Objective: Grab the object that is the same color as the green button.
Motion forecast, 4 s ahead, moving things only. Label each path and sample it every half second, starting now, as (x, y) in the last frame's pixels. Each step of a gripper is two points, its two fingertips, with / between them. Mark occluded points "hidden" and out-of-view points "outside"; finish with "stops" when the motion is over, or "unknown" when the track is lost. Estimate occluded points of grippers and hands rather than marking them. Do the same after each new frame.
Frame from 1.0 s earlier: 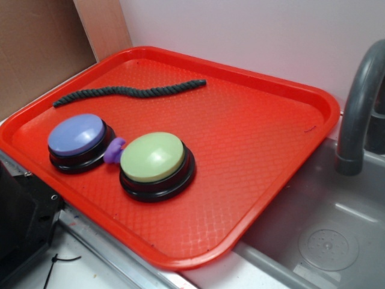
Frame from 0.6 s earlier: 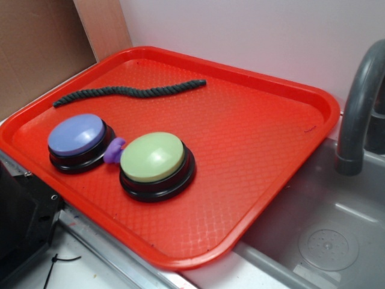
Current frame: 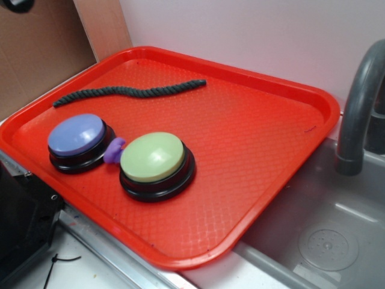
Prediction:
dark green rope: (129, 92) (129, 92) (129, 92) (129, 92) (129, 91) (129, 90) (129, 89) (127, 59) (125, 28)
robot's right gripper: (8, 8)/(26, 18) (45, 40)/(57, 54) (64, 58)/(77, 75) (67, 84)/(79, 103) (73, 90)/(80, 103) (79, 99)/(82, 106) (78, 100)/(81, 105) (60, 58)/(67, 60) (82, 8)/(91, 6)

